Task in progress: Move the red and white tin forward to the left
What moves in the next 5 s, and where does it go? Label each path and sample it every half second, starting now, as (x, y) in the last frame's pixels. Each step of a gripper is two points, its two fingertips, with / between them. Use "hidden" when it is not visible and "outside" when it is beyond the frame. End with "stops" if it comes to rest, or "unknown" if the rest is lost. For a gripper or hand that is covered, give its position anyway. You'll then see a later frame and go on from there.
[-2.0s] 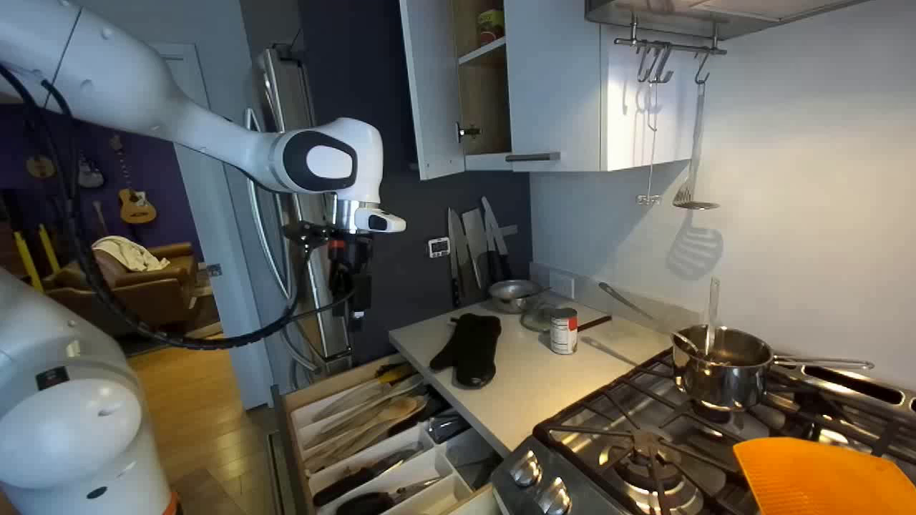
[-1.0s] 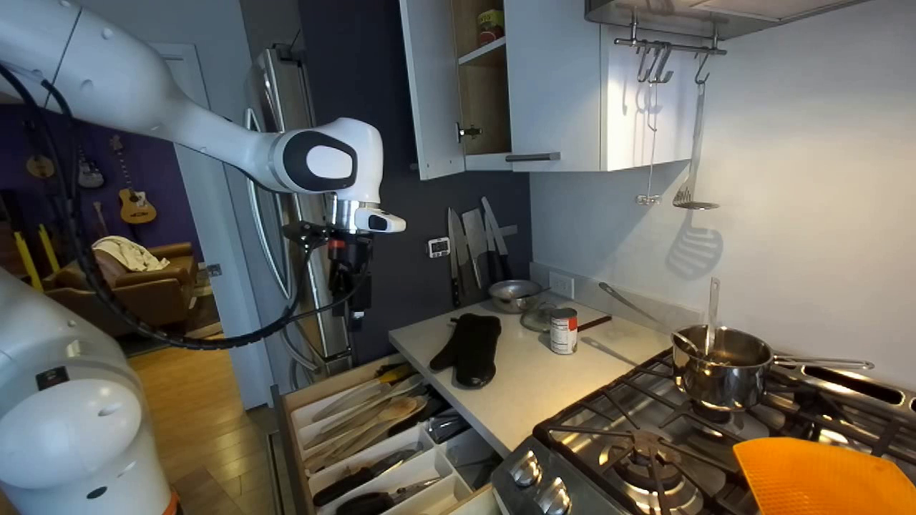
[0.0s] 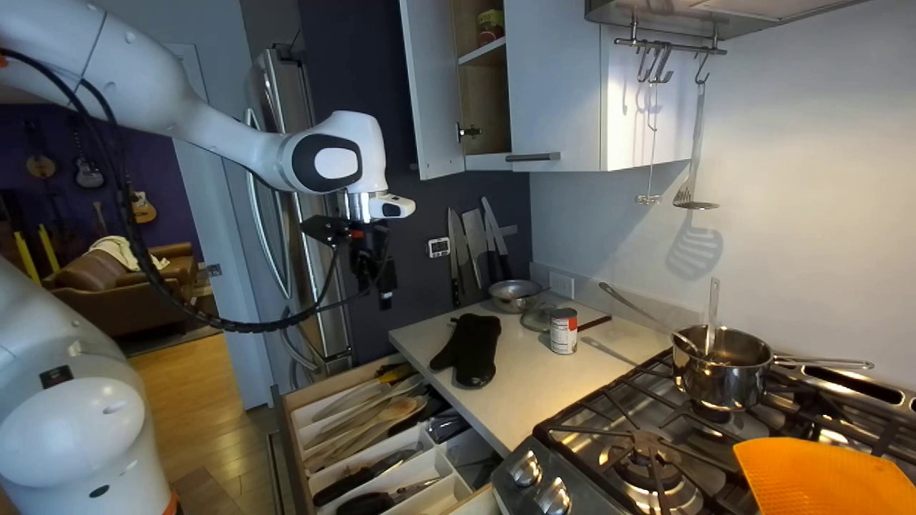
gripper: (387, 309)/(367, 297) (438, 306)/(415, 294) (472, 310)/(448, 299) (472, 307)/(447, 296) (479, 301)/(455, 291) (507, 307)/(484, 297) (539, 322)/(517, 311) (559, 325)/(540, 313) (568, 325)/(550, 313) (573, 325)/(556, 313) (576, 325)/(561, 315)

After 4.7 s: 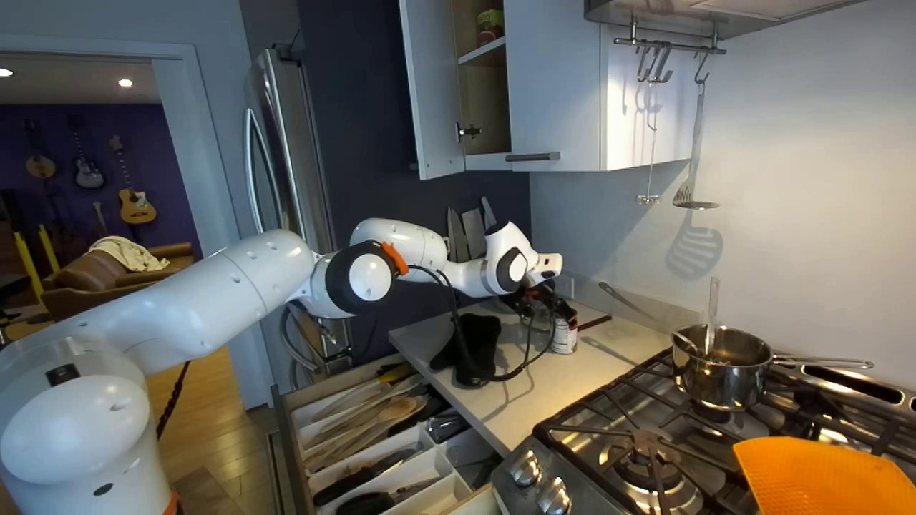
red and white tin: (564, 330) (564, 330) (556, 318) (548, 305) (538, 292) (520, 293) (494, 292) (465, 291) (452, 291) (438, 291) (423, 293)
gripper: (575, 324)/(557, 313) (574, 324)/(560, 316) (569, 323)/(554, 315) (566, 308)/(549, 299) (549, 283)/(528, 278) (532, 283)/(508, 281) (506, 279)/(481, 280) (466, 274)/(440, 278) (464, 276)/(437, 280) (454, 277)/(428, 281) (424, 275)/(398, 280)

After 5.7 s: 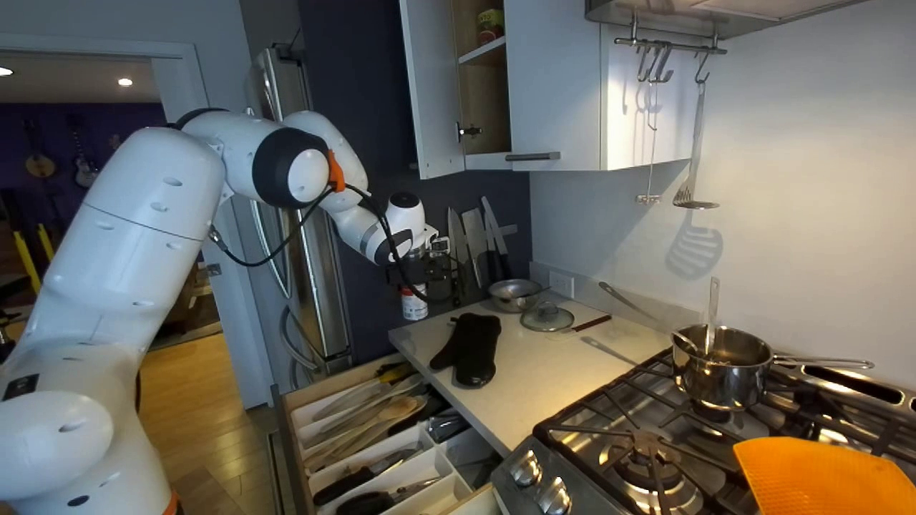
red and white tin: (414, 300) (419, 306) (425, 309) stops
gripper: (426, 287)/(402, 290) (432, 294)/(409, 295) (438, 297)/(416, 298) (438, 301)/(416, 301) (440, 302)/(419, 303) (440, 303)/(419, 303) (443, 296)/(418, 297) (443, 293)/(418, 294) (455, 292)/(429, 293) (465, 301)/(436, 299) (469, 322)/(437, 318)

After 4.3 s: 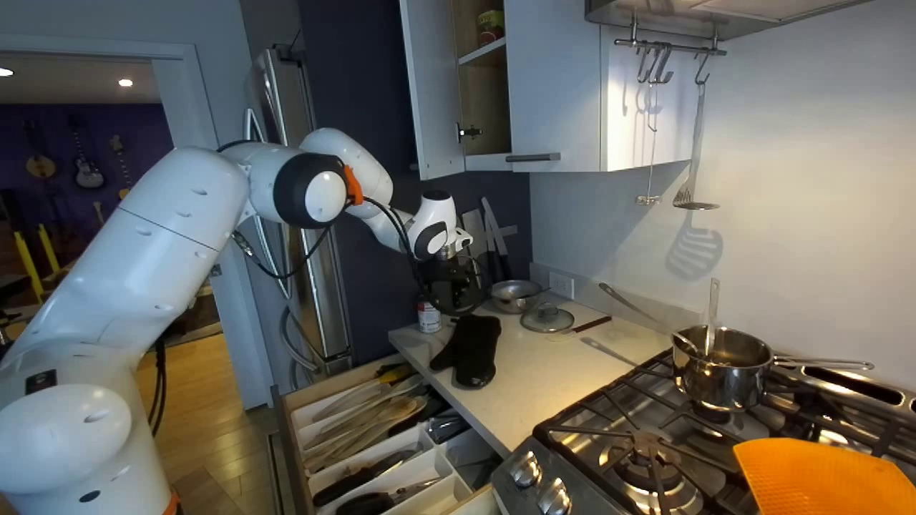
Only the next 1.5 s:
gripper: (460, 295)/(432, 294) (470, 316)/(438, 312) (458, 330)/(426, 324) (438, 313)/(408, 307)

